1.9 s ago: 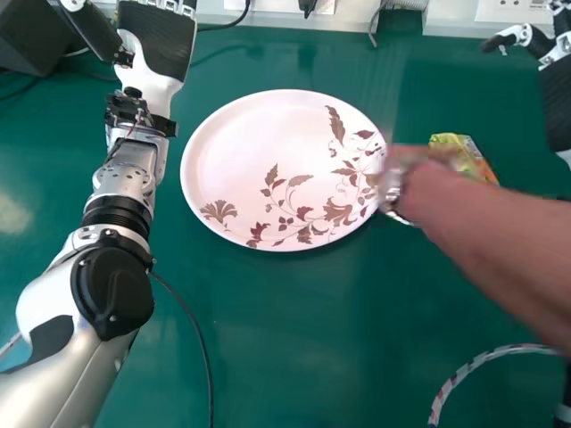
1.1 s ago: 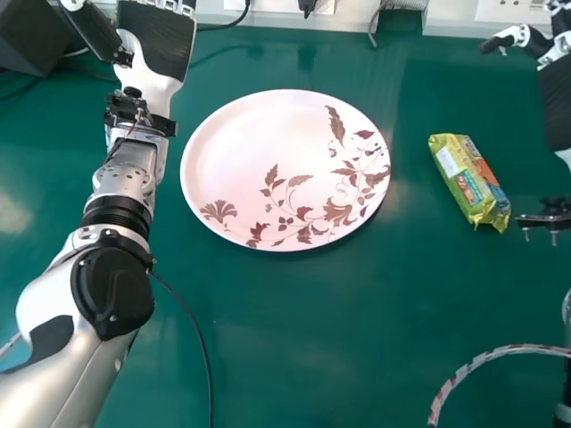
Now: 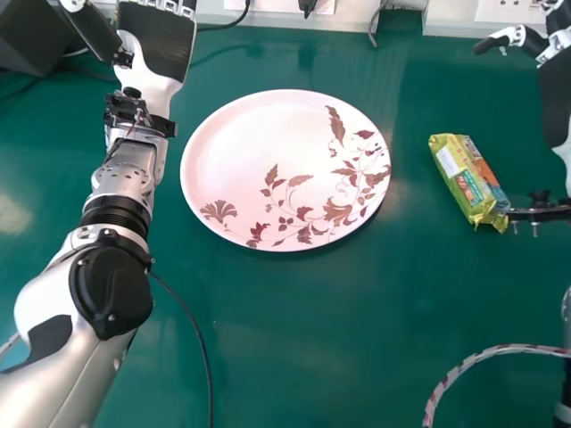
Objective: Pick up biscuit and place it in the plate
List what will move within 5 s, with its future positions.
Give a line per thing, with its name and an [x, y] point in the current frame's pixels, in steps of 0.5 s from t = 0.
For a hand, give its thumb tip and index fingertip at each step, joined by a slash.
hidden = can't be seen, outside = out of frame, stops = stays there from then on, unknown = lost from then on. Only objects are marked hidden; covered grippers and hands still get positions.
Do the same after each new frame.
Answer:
right robot hand: [542, 0]/[475, 49] [546, 0]/[477, 47] [565, 0]/[486, 39] [544, 0]/[496, 46] [502, 2]/[500, 40] [467, 11]/[482, 29] [453, 28]/[487, 28] [444, 45]/[486, 31] [437, 63]/[480, 34] [429, 80]/[475, 38] [425, 100]/[477, 50]
left robot hand: [59, 0]/[128, 0] [59, 0]/[128, 0] [57, 0]/[127, 0] [57, 0]/[127, 0] [57, 0]/[128, 0] [55, 0]/[126, 0] [54, 0]/[127, 0] [52, 0]/[125, 0] [49, 0]/[123, 0] [46, 0]/[121, 0] [44, 0]/[119, 0]

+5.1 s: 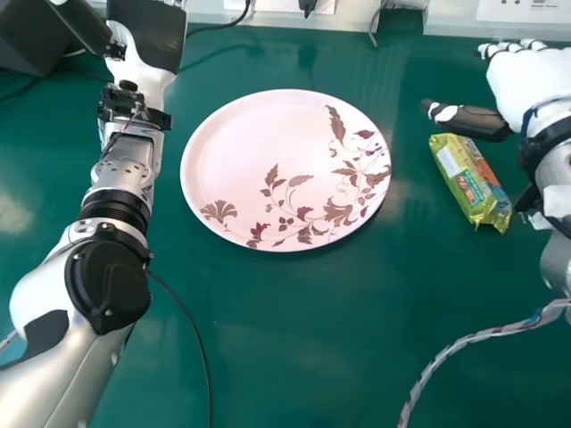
right robot hand: [425, 104]/[477, 53] [424, 119]/[481, 71] [421, 130]/[480, 81] [423, 138]/[481, 92] [425, 145]/[482, 102] [424, 155]/[479, 115] [423, 169]/[476, 131] [423, 182]/[476, 146] [426, 184]/[479, 151] [426, 182]/[476, 150] [426, 179]/[473, 148]
left robot hand: [44, 0]/[119, 0] [43, 0]/[119, 0] [43, 0]/[119, 0] [44, 0]/[121, 0] [45, 0]/[122, 0] [45, 0]/[121, 0] [56, 0]/[131, 0] [72, 0]/[146, 0] stops

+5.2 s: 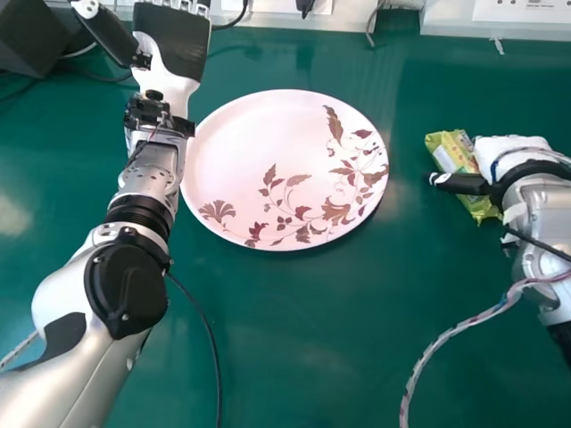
yellow-green biscuit packet: [467, 176] [463, 175] [459, 175] [458, 173] [458, 170] [458, 170] [464, 173] [467, 174] [468, 170] [471, 162] [477, 151]
right robot hand: [426, 178]/[472, 147] [428, 178]/[466, 146] [429, 177]/[460, 145] [429, 173]/[460, 141] [429, 169]/[463, 137] [429, 168]/[464, 137] [434, 166]/[470, 139] [437, 167]/[472, 139] [436, 163]/[474, 136] [439, 155]/[477, 125] [445, 143]/[485, 112]

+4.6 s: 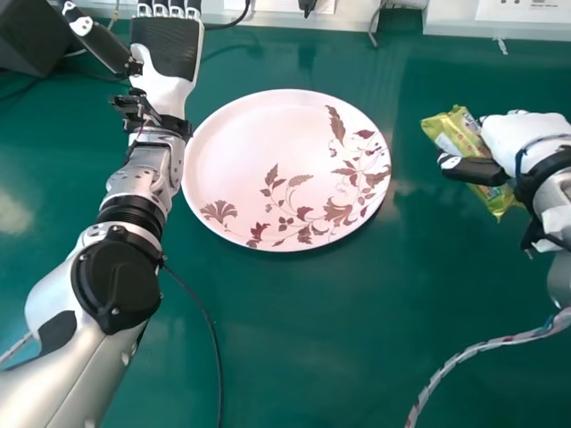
yellow-green biscuit packet: [472, 160] [478, 148] [472, 134] [467, 121] [460, 112] [447, 99] [428, 89] [410, 94] [391, 97] [373, 101] [355, 107]
right robot hand: [440, 153]/[478, 123] [446, 141]/[487, 109] [439, 127]/[481, 91] [432, 115]/[475, 76] [424, 107]/[468, 65] [411, 98]/[454, 52] [393, 89]/[434, 41] [376, 95]/[413, 47] [357, 100]/[392, 51] [339, 105]/[372, 56] [323, 111]/[353, 63]

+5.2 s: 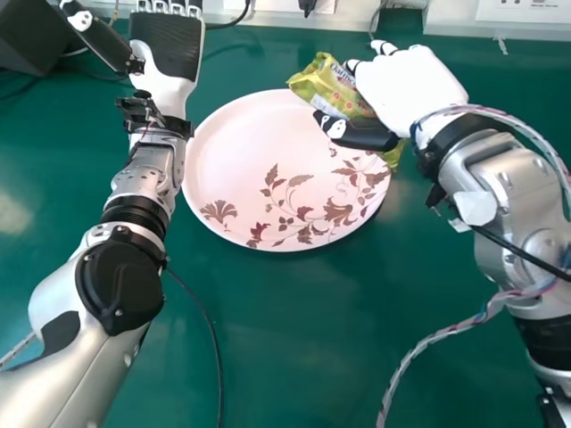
yellow-green biscuit packet: [348, 111] [331, 124] [322, 133] [319, 137] [318, 145] [315, 151] stops
right robot hand: [317, 114]/[345, 66] [302, 128]/[327, 83] [293, 137]/[316, 94] [293, 141]/[315, 100] [292, 149]/[314, 111] [290, 156]/[311, 118] [288, 154]/[310, 117] [289, 153]/[310, 116] [289, 153]/[310, 115] [289, 153]/[310, 116] [283, 165]/[309, 121]

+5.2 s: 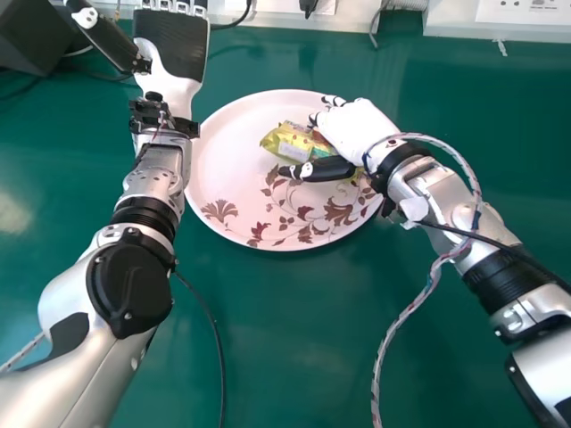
right robot hand: [279, 171]/[309, 124] [280, 172]/[303, 123] [290, 173]/[314, 123] [290, 163]/[314, 105] [292, 158]/[317, 97] [295, 150]/[322, 85] [298, 139]/[328, 70] [309, 111]/[346, 33] [320, 87]/[366, 3] [333, 77]/[393, 0] [346, 66]/[419, 0]

